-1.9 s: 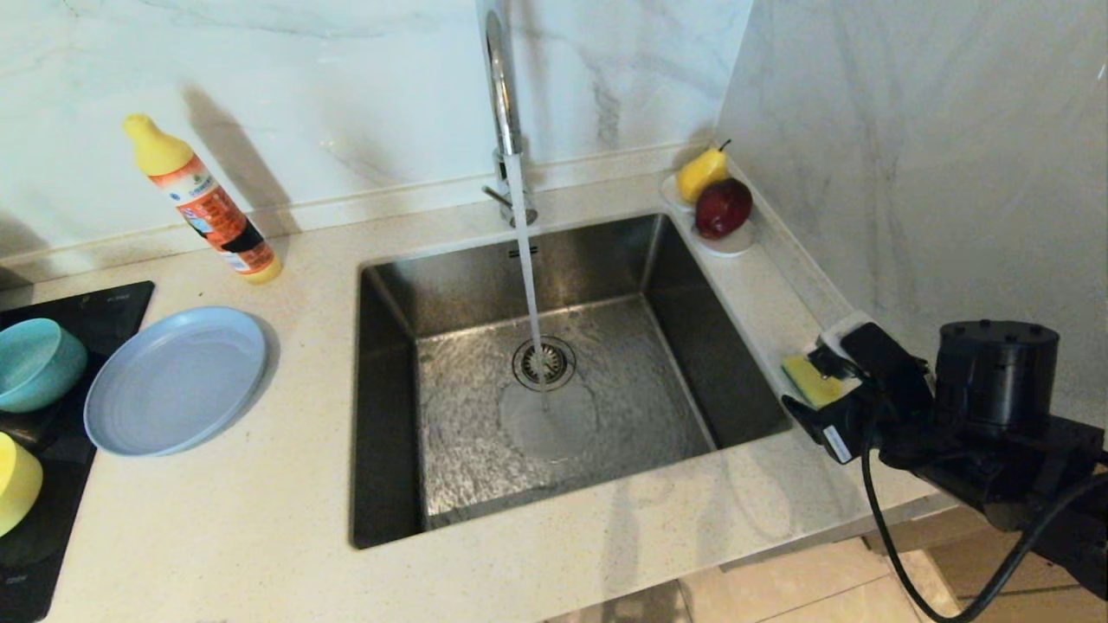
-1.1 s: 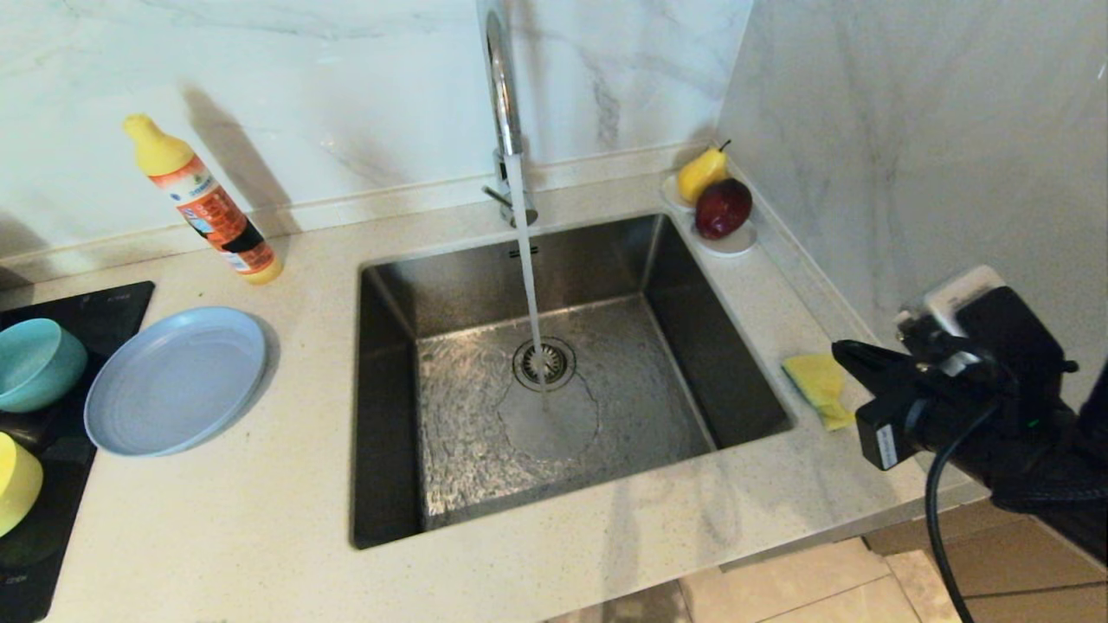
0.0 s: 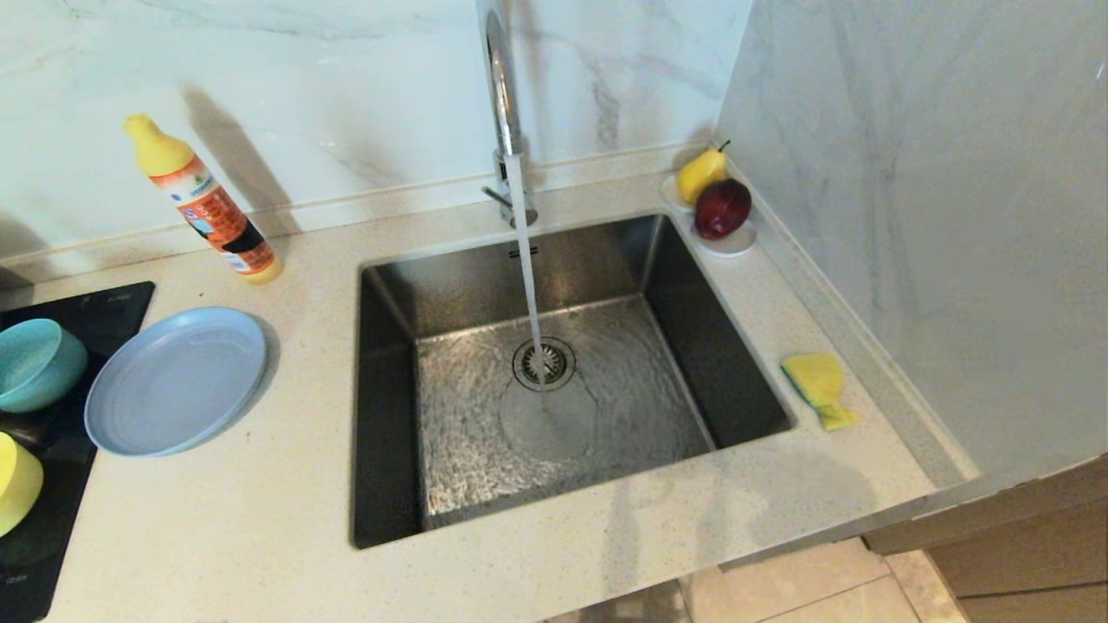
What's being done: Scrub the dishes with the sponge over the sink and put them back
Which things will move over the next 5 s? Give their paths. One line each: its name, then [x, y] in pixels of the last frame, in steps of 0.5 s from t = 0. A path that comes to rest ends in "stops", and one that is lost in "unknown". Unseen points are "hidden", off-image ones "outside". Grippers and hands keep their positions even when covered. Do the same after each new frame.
robot's left gripper: outside outside outside outside outside outside outside outside [189, 241] [392, 230] [439, 241]

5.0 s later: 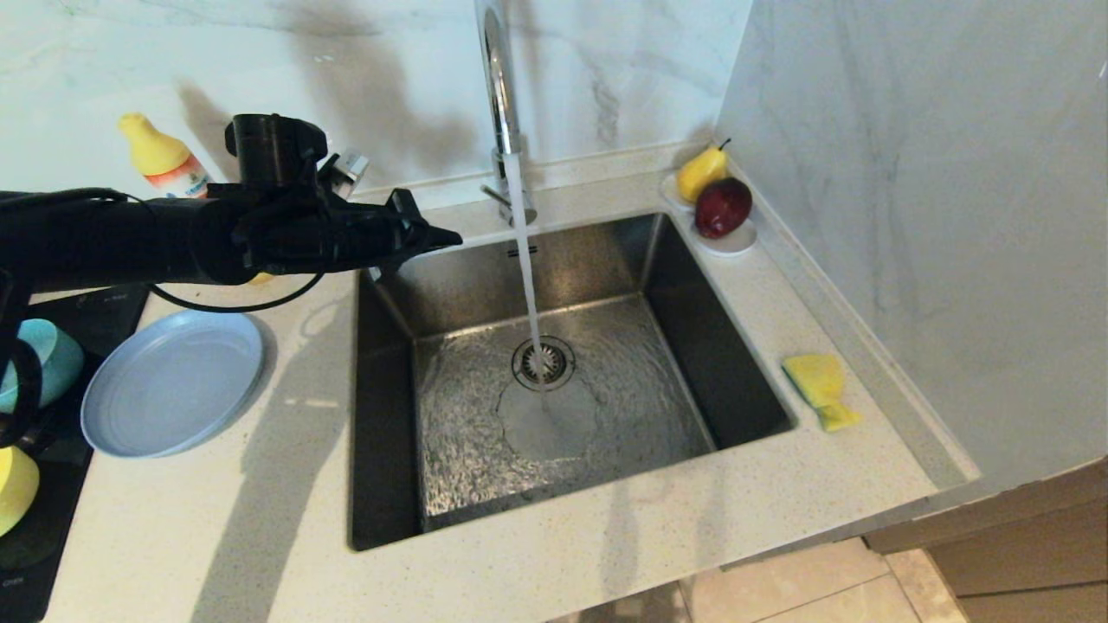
robot's left gripper: [439, 241] [465, 247] [471, 227] [474, 215] [470, 199] [465, 192] [461, 185] [458, 182] [439, 134] [332, 92] [117, 141]

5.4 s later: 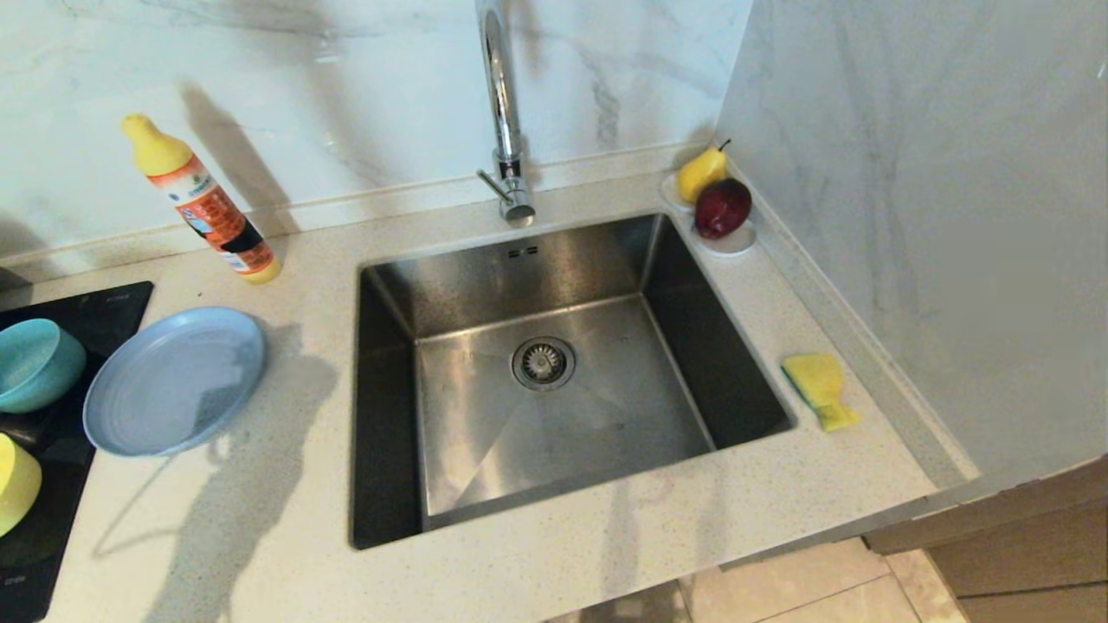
yellow bowl: [3, 485] [3, 485] [3, 485] [3, 485] [3, 485] [3, 485] [3, 485] [3, 484] [2, 476] [1, 466] [0, 437]
robot's left gripper: outside outside outside outside outside outside outside [4, 443] [11, 448] outside outside

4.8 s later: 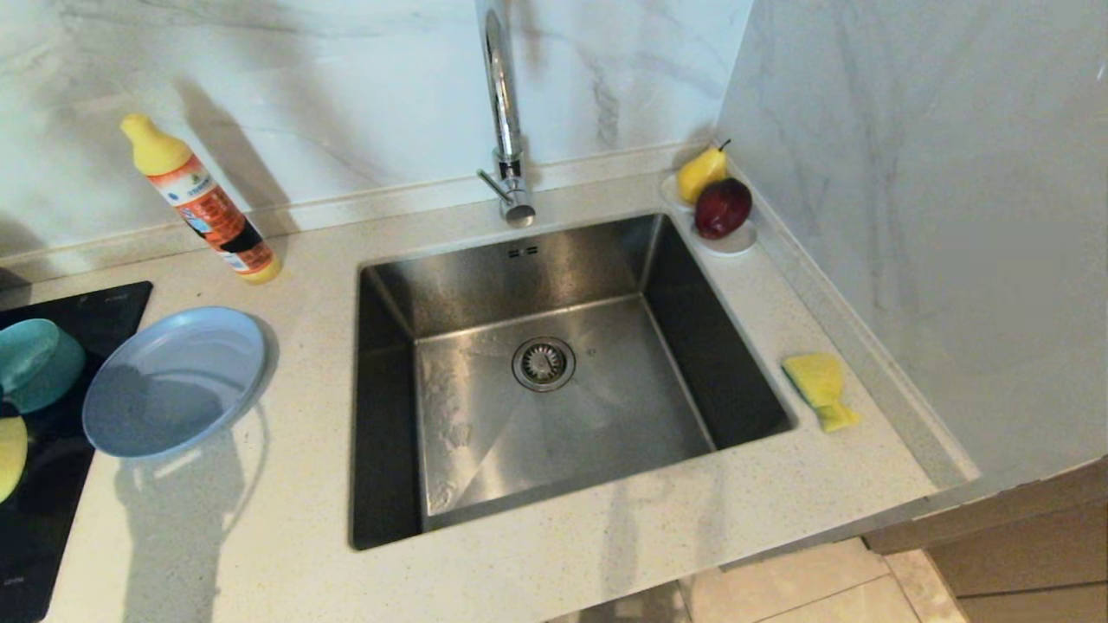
yellow bowl: [0, 457] [6, 407] [99, 363] [151, 354] [175, 351] [186, 348] [168, 355] stops
robot's left gripper: outside outside [121, 316] [179, 318] [220, 314] [221, 319] [207, 327] [211, 339] [204, 314] [122, 252] outside

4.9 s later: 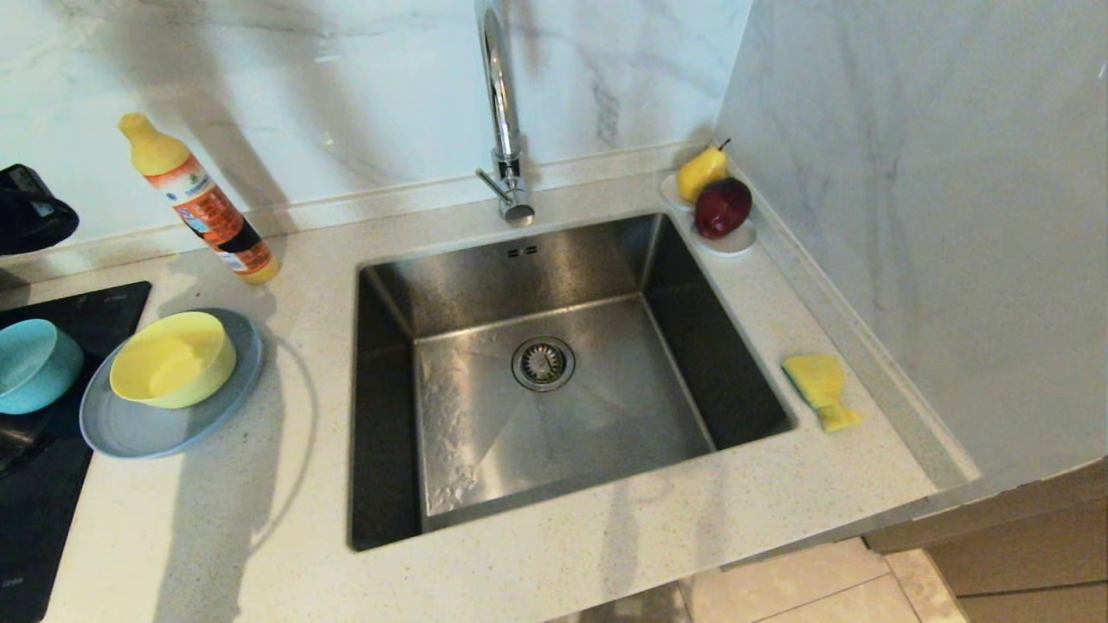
teal bowl: [28, 365] [28, 365] [28, 365] [23, 374] [17, 391] [17, 391] [17, 391] [17, 393] [12, 378] [6, 363] [21, 349]
robot's left gripper: [18, 239] outside [16, 278] [39, 303] [50, 314] [18, 284] [11, 326] [40, 369] [42, 371] [18, 352] [11, 298]

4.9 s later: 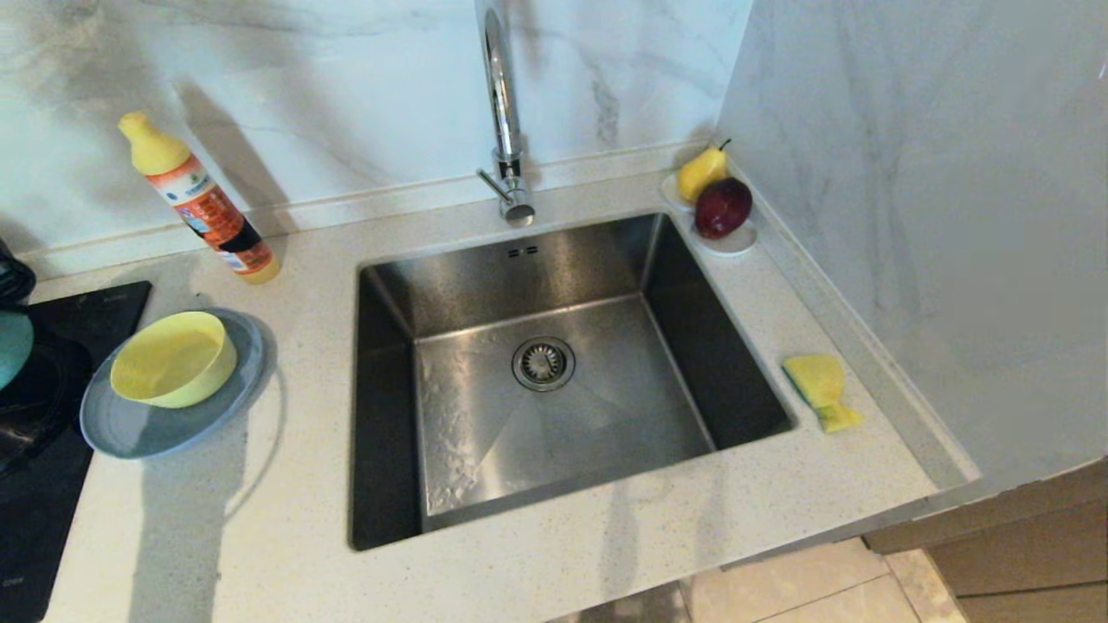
teal bowl: [2, 351] [75, 343] [108, 343] [122, 347] [137, 351] [148, 353] [160, 356] stops
robot's left gripper: outside [106, 289] [167, 330] [178, 337] [184, 322] [188, 326] [188, 322] [175, 294] [150, 228] [219, 163] outside

